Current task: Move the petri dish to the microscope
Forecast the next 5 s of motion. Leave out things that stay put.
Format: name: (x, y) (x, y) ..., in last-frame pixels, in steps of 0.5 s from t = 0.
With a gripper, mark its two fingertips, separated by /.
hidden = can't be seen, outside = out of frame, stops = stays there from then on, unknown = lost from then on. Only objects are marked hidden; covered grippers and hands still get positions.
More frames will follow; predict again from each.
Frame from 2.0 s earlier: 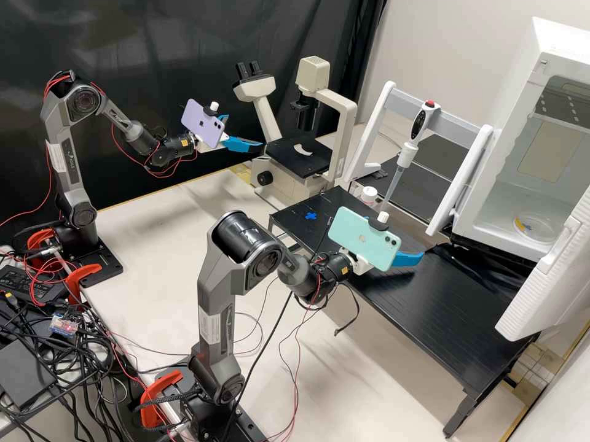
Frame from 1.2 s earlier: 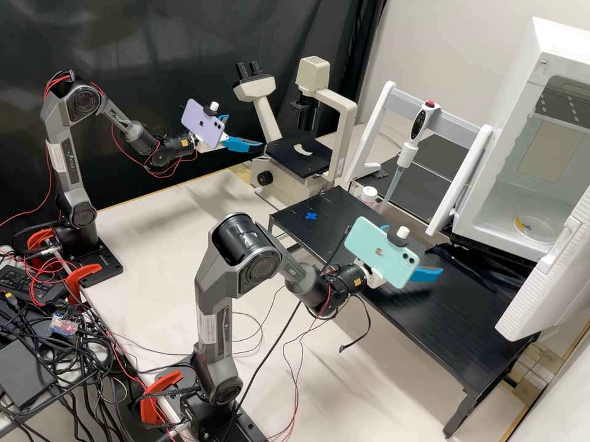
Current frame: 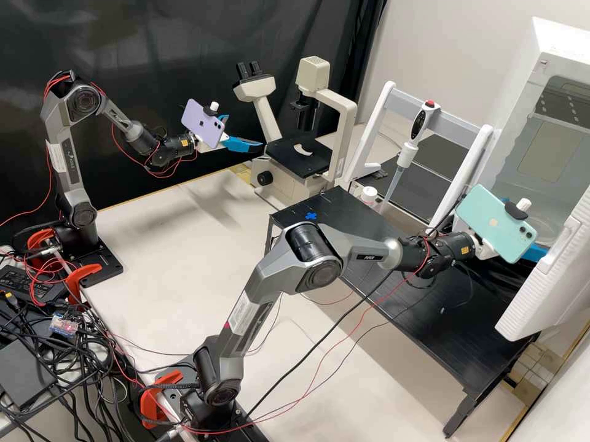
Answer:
robot's right gripper: (560, 256)/(511, 204) (566, 251)/(515, 206) (559, 253)/(508, 211) (558, 254)/(507, 212) (571, 248)/(518, 207) (575, 245)/(522, 205) (563, 249)/(512, 210) (558, 242)/(524, 216) (555, 243)/(520, 217) (557, 244)/(522, 217) (553, 252)/(518, 225)

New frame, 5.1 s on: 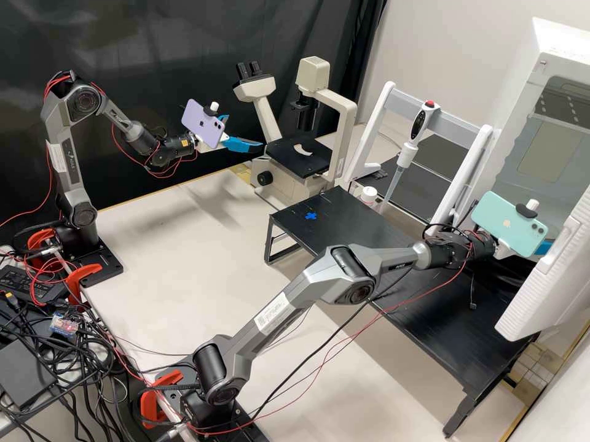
clear petri dish with yellow tape: hidden hidden hidden hidden hidden hidden hidden (308, 134) (296, 129) hidden hidden
robot's right gripper: (551, 254)/(517, 227) (537, 258)/(501, 231) (513, 263)/(477, 235) (469, 282)/(433, 252) (421, 252)/(382, 228) (356, 195)/(314, 184) (333, 167)/(294, 161) (338, 141)/(302, 133) (308, 130)/(272, 124) (308, 142)/(273, 137) (321, 158)/(290, 148)

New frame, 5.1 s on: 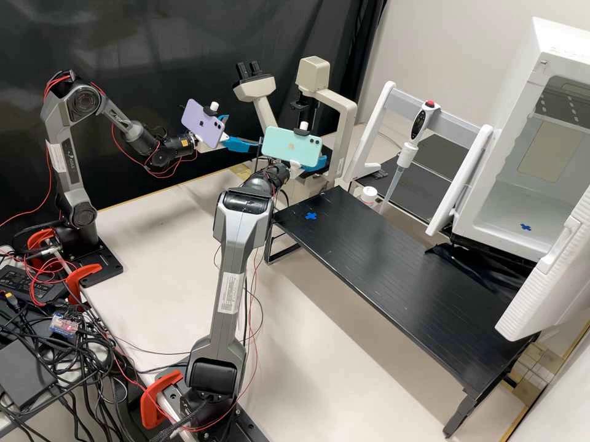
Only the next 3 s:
robot's right gripper: (324, 158)/(293, 147) (327, 154)/(296, 144) (320, 152)/(288, 143) (327, 156)/(281, 144) (330, 158)/(283, 146) (324, 160)/(276, 148) (320, 153)/(265, 145)

